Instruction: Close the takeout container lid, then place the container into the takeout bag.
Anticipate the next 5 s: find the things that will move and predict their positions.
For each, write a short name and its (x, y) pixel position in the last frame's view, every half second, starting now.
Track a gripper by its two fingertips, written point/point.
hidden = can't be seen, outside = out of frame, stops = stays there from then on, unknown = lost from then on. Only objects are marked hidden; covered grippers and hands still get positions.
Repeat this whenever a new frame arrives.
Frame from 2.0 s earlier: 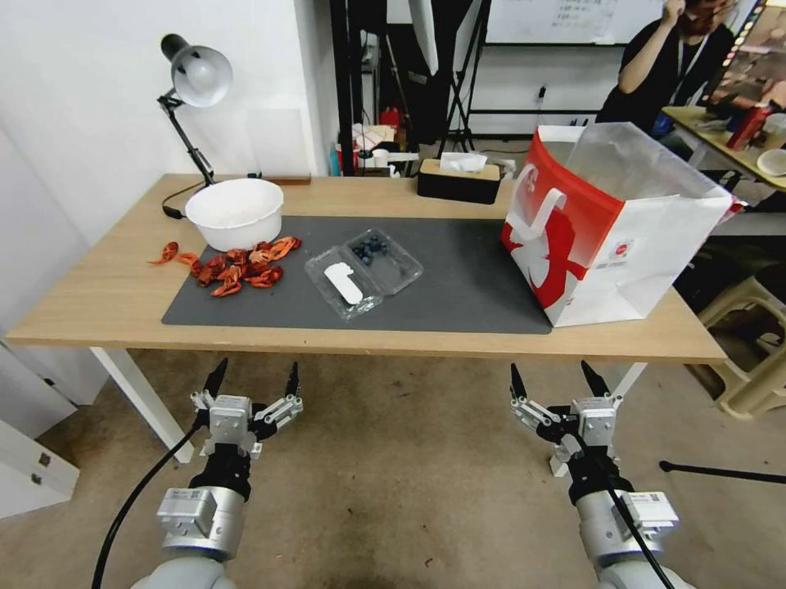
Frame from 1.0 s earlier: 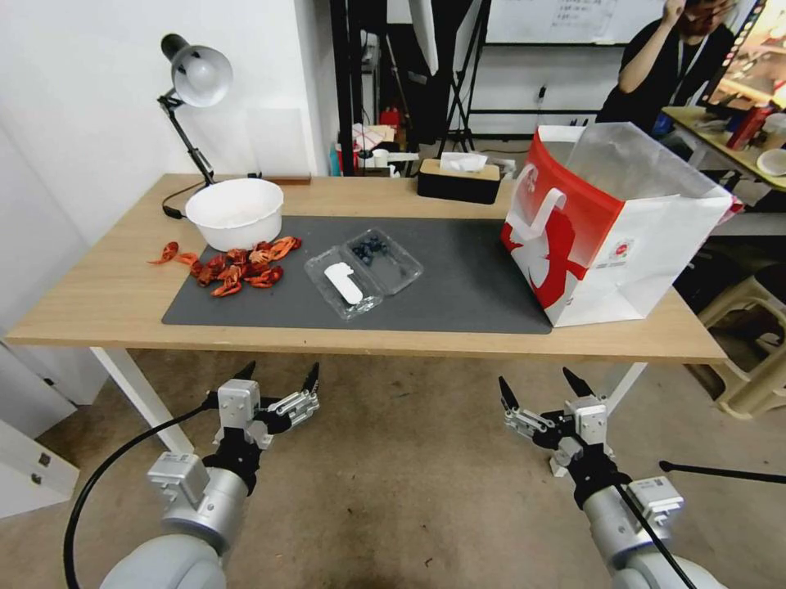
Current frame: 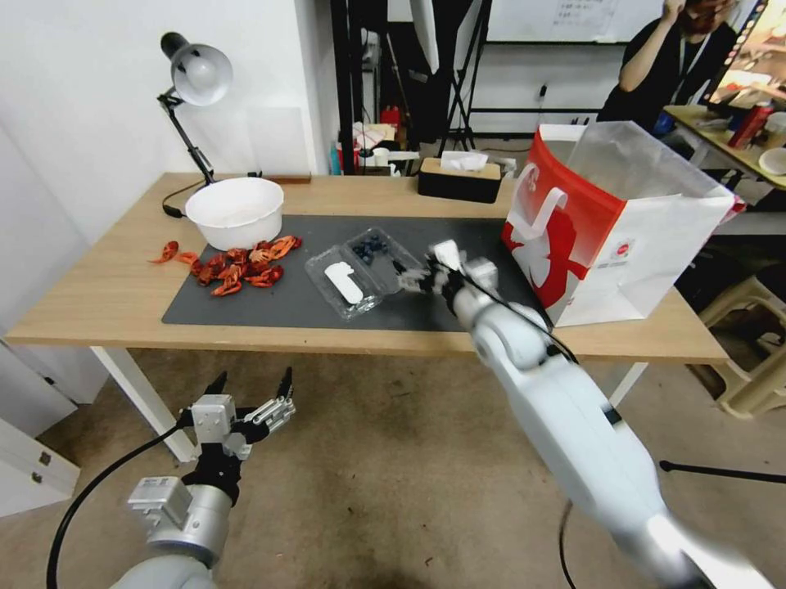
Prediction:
clear plastic blueberry container: (364, 272) (364, 272) (364, 272) (367, 272) (374, 272) (378, 271) stops
robot's left gripper: (228, 375)/(290, 370) (225, 381)/(286, 375) (225, 383)/(286, 376) (222, 382)/(284, 375) (221, 382)/(283, 375) (220, 383)/(282, 377) (220, 386)/(283, 379) (220, 379)/(283, 372) (243, 374)/(302, 369) (282, 350)/(326, 334) (338, 306)/(360, 268)
robot's right gripper: (436, 243)/(393, 258) (426, 240)/(387, 260) (435, 246)/(397, 266) (444, 255)/(406, 274) (446, 261)/(407, 279) (449, 260)/(409, 279) (443, 270)/(403, 289) (463, 242)/(415, 252) (553, 317)/(494, 320) (547, 371)/(487, 375) (521, 373)/(463, 380)

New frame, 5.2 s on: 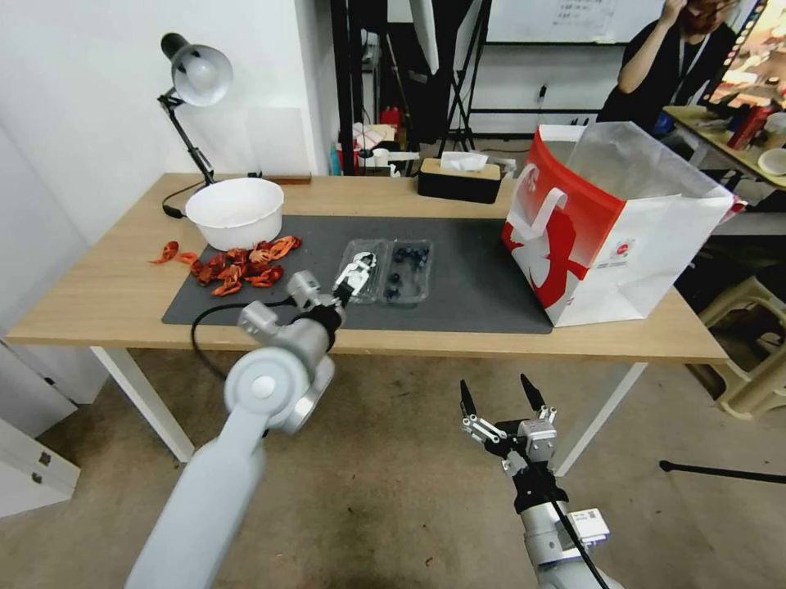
clear plastic blueberry container: (383, 271) (383, 271) (383, 271) (383, 271) (384, 270) (392, 265) (404, 262) (407, 265) stops
robot's left gripper: (353, 295)/(375, 257) (370, 305)/(396, 268) (367, 307)/(393, 271) (368, 307)/(393, 272) (364, 304)/(387, 268) (366, 282)/(386, 247) (406, 271)/(432, 243) (413, 291)/(441, 266) (419, 287)/(429, 279) (420, 284)/(420, 284) (416, 287)/(416, 286)
robot's right gripper: (520, 377)/(463, 383) (522, 379)/(464, 385) (521, 382)/(463, 388) (522, 381)/(464, 387) (522, 383)/(464, 389) (519, 388)/(462, 395) (519, 390)/(460, 396) (512, 371)/(457, 378) (528, 299)/(511, 270) (469, 282)/(446, 252) (441, 279)/(410, 253)

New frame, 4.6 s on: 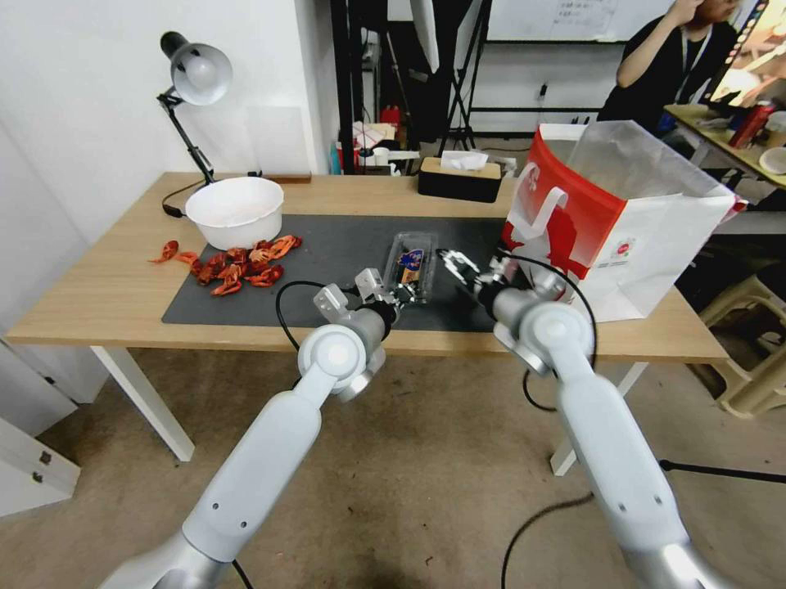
clear plastic blueberry container: (410, 268) (410, 269) (408, 271) (407, 273) (412, 270) (433, 232) (530, 123) (640, 97) (631, 125) hidden hidden
robot's left gripper: (418, 284)/(418, 284) (416, 287)/(416, 287) (409, 281)/(409, 281) (401, 275)/(402, 275) (310, 297)/(317, 295) (220, 352)/(261, 355) (221, 386)/(276, 384) (228, 386)/(282, 384) (225, 382)/(280, 379) (235, 366)/(287, 363) (244, 366)/(296, 365)
robot's right gripper: (462, 279)/(437, 250) (439, 281)/(408, 256) (424, 286)/(404, 271) (412, 281)/(410, 280) (425, 272)/(424, 272) (433, 255)/(432, 254) (549, 92)/(549, 92) (656, 104)/(655, 104) (671, 130)/(639, 117) (634, 179)/(574, 178) (603, 360)/(544, 363)

